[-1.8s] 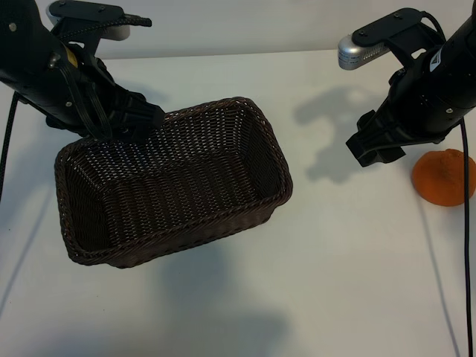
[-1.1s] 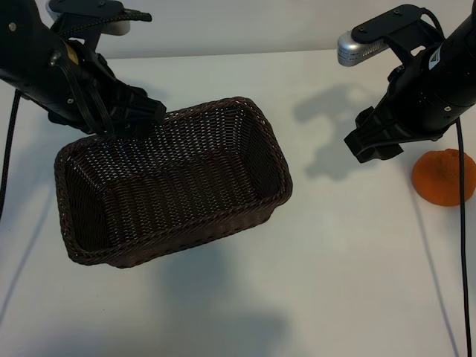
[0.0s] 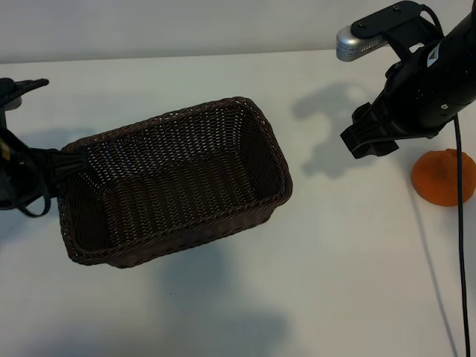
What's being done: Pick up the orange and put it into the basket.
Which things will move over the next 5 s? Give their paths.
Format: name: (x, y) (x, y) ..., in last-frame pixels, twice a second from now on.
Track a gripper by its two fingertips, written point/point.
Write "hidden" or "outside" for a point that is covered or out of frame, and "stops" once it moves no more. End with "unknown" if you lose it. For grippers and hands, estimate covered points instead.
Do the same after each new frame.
dark brown wicker basket: (174, 182) (174, 182) (174, 182) (178, 185) (179, 182) (179, 178) (181, 169) (189, 133) (214, 117) (229, 124) (240, 134)
robot's left gripper: (13, 198)/(57, 188) (56, 203)/(94, 191) (73, 223)/(109, 212) (83, 220)/(108, 212) (85, 219)/(109, 211) (97, 199)/(116, 192) (87, 168)/(104, 159) (96, 132)/(112, 123) (125, 119)/(139, 109) (155, 125)/(169, 116) (159, 140)/(173, 131)

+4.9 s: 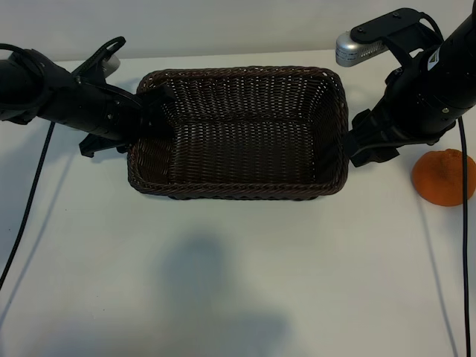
dark brown wicker basket: (239, 133) (241, 138) (244, 144) stops
robot's left gripper: (159, 140)/(173, 131) (162, 142)/(176, 134) (158, 149)/(185, 133) (122, 118)/(156, 106) (76, 99)/(115, 94) outside outside outside outside outside outside
robot's right gripper: (357, 157)/(391, 141) (357, 157)/(391, 142) (357, 158)/(391, 142) (357, 159)/(391, 143) (360, 165)/(394, 149) (361, 168)/(395, 152) (362, 168)/(395, 152) (361, 168)/(394, 152) (360, 167)/(394, 151) (365, 150)/(400, 136) (422, 139)/(460, 135)

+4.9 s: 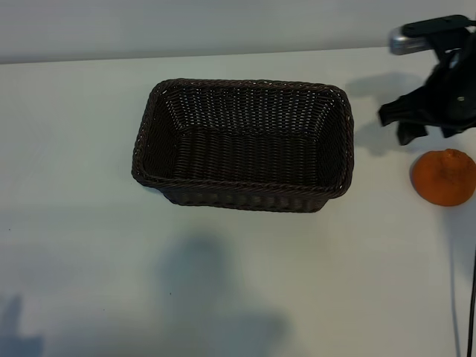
orange: (444, 177) (444, 177) (445, 178) (461, 140) (436, 116) (371, 127) (305, 139) (287, 153) (285, 167) (282, 170) (282, 170)
robot's right gripper: (406, 138)/(443, 132) (438, 152)/(474, 151) (445, 173)/(451, 173) (461, 143)/(467, 143) outside (360, 113)/(365, 111) (282, 123)/(287, 120) (279, 149)/(283, 147) (278, 158)/(284, 155) (249, 131)/(281, 116) (278, 102)/(310, 88)

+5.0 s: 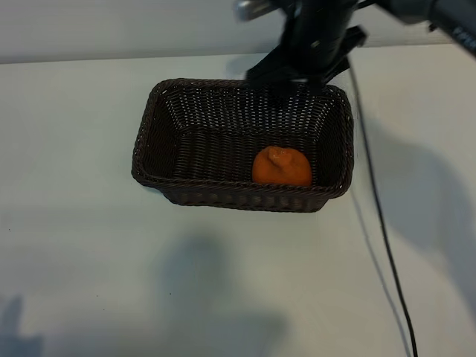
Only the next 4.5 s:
robot's right gripper: (278, 102)/(310, 88) (404, 40)/(441, 34) outside outside outside outside outside outside outside outside

